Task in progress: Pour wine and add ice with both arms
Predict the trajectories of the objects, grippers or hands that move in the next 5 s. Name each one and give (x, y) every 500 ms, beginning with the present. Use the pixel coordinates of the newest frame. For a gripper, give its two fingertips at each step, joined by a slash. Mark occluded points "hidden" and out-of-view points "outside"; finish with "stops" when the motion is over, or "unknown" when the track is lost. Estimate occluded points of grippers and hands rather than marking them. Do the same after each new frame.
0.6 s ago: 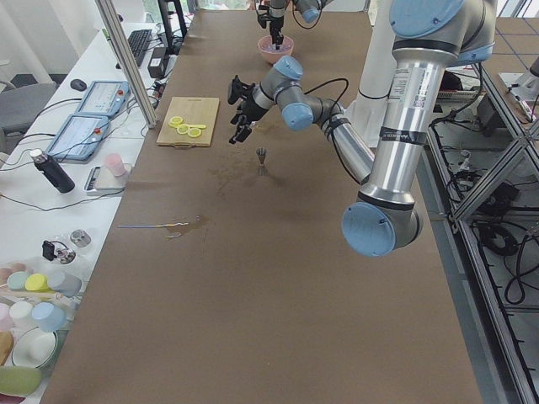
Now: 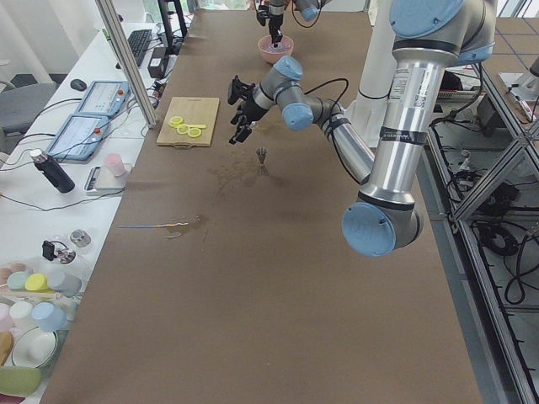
clear ice cube: (275, 45) (266, 39) (257, 32) (254, 39) (253, 49) (251, 60) (249, 71) (249, 82) (249, 93) (249, 103) (249, 103)
robot's left gripper: (231, 143)/(232, 125) (228, 144)/(230, 126) (208, 158)/(214, 139) (199, 198)/(209, 179) (186, 232)/(202, 210) (184, 243)/(202, 221) (185, 246)/(203, 224) (185, 248)/(203, 226) (184, 248)/(202, 226) (182, 248)/(200, 226) (178, 261)/(196, 237)
robot's right gripper: (276, 49)/(274, 46) (270, 38)/(268, 36) (260, 32)/(259, 30) (251, 33)/(251, 33) (252, 47)/(252, 47) (256, 67)/(256, 67) (252, 75)/(253, 74) (247, 80)/(247, 78) (246, 81)/(246, 80) (248, 79)/(247, 74) (248, 62)/(247, 57)

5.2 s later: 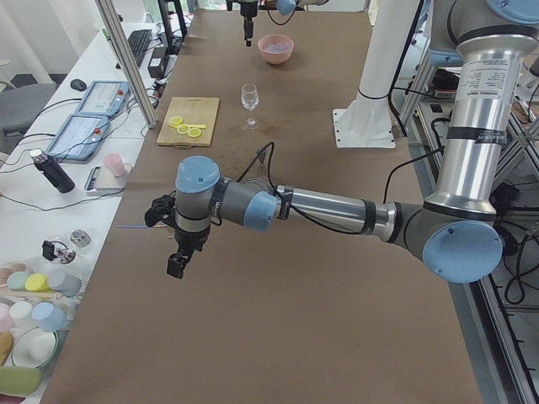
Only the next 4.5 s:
robot's left gripper: (179, 274)/(197, 250) (190, 290)/(207, 264) (201, 300)/(216, 272) (218, 311)/(229, 280) (222, 310)/(232, 279) (226, 304)/(235, 273) stops
robot's right gripper: (249, 49)/(247, 44) (252, 23)/(248, 15) (258, 13)/(255, 4) (263, 14)/(260, 5) (267, 13)/(265, 5) stops

